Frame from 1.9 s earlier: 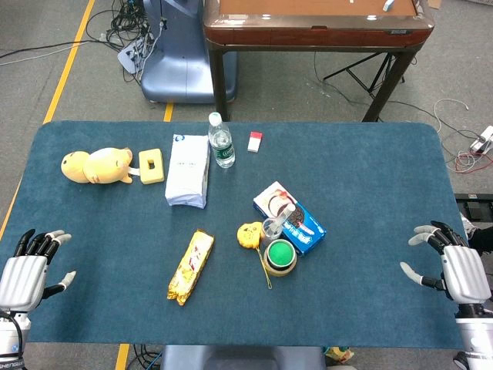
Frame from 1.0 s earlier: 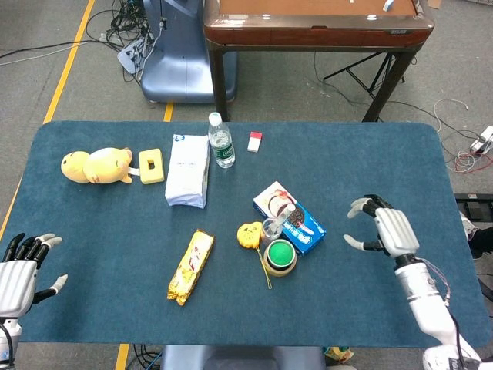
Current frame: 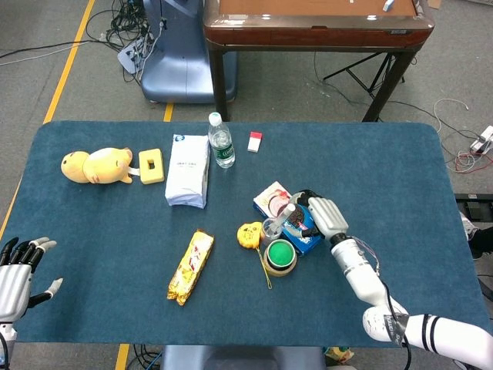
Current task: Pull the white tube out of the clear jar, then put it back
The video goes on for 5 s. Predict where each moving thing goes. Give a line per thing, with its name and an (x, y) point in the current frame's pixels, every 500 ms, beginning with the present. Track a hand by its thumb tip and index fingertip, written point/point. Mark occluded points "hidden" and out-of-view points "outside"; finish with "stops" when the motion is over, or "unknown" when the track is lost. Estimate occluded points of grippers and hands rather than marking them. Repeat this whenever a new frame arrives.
clear tube with white cap: (280, 220) (280, 220) (279, 219) (277, 217) (284, 207) (320, 197) (341, 196) (344, 199) (343, 203) (358, 199) (347, 204)
left robot hand: (62, 279)/(55, 243) (60, 280)/(53, 243) (58, 279)/(51, 244) (59, 279)/(52, 244) (60, 278)/(54, 242) (66, 277)/(61, 241) (68, 277)/(63, 240) (70, 276)/(66, 240) stops
right robot hand: (283, 224)/(290, 207) (278, 226)/(282, 210) (273, 226)/(277, 213) (271, 223)/(274, 211) (282, 211)/(284, 200) (317, 200)/(320, 190) (336, 200)/(340, 191) (340, 202)/(344, 193) (340, 204)/(344, 196) (354, 203)/(358, 193) (344, 206)/(347, 197)

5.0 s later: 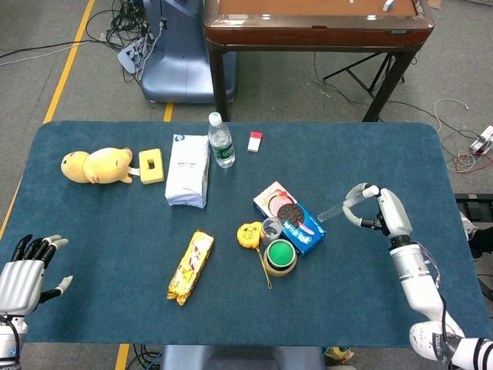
clear tube with white cap: (347, 204) (345, 206) (353, 202) (346, 206) (345, 210) (321, 208) (297, 206) (285, 211) (280, 217) stops
right robot hand: (344, 206)/(347, 197) (342, 208)/(345, 199) (349, 205)/(353, 196) (342, 210)/(345, 200) (341, 213)/(344, 204) (319, 211)/(321, 202) (295, 209)/(297, 199) (282, 216)/(284, 205) (277, 224)/(279, 210) (290, 225)/(292, 203) (336, 230)/(340, 202)

